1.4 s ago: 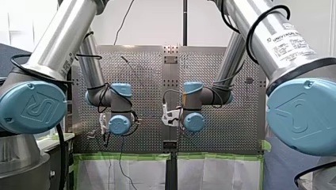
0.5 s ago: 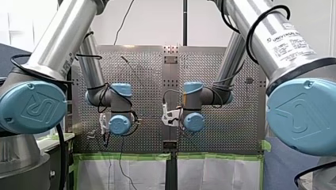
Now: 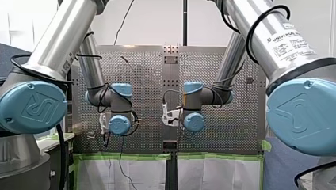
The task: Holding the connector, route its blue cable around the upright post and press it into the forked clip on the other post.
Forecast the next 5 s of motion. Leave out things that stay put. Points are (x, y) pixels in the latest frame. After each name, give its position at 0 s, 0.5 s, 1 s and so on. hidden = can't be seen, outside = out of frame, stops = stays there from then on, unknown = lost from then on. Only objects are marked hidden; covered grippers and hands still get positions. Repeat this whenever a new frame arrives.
robot's right gripper: (180, 112) (180, 112) (180, 112) (180, 112) (180, 112) (180, 112) (180, 112) (180, 112) (180, 111) (177, 118) (171, 121)

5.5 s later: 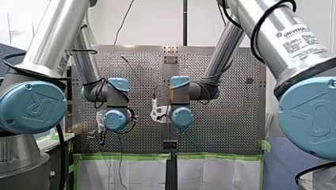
blue cable with connector: (122, 147) (125, 141) (124, 132) (119, 127) (116, 120) (111, 117) (110, 112) (110, 111) (110, 111) (110, 111) (112, 113)
robot's left gripper: (130, 115) (130, 101) (128, 85) (125, 80) (117, 69) (109, 61) (109, 49) (107, 40) (108, 41) (107, 47) (107, 57)
robot's right gripper: (171, 111) (172, 94) (172, 74) (171, 63) (167, 54) (163, 45) (161, 36) (161, 38) (159, 40) (158, 48) (158, 52)

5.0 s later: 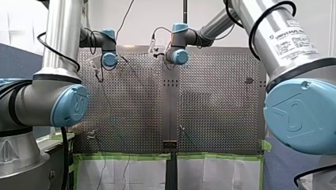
blue cable with connector: (112, 113) (112, 115) (113, 118) (116, 120) (117, 120) (120, 121) (127, 121) (127, 118) (127, 114) (129, 110) (135, 109)
robot's left gripper: (107, 57) (108, 60) (109, 64) (112, 72) (112, 72) (113, 73) stops
robot's right gripper: (158, 52) (158, 58) (159, 62) (159, 66) (160, 77) (168, 88) (178, 97) (196, 104) (212, 110) (226, 126) (230, 146)

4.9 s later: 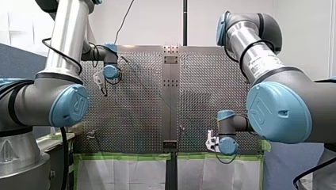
blue cable with connector: (133, 109) (140, 108) (143, 110) (145, 113) (144, 114) (143, 115) stops
robot's right gripper: (229, 143) (227, 151) (222, 160) (221, 173) (220, 175) (218, 164) (221, 157) (221, 137) (219, 128) (220, 136) (220, 136)

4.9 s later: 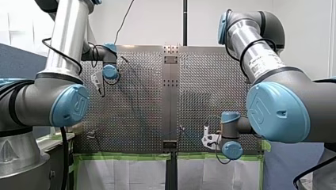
robot's left gripper: (113, 75) (107, 76) (100, 72) (101, 50) (104, 32) (109, 25) (118, 41) (123, 50) (123, 50) (120, 50) (116, 51)

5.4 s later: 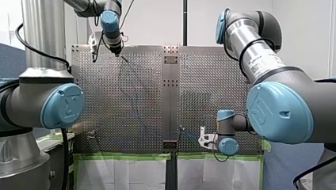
robot's left gripper: (116, 52) (117, 51) (122, 48) (126, 54) (129, 65) (130, 64) (131, 61) (133, 68) (127, 69) (128, 66) (126, 62)

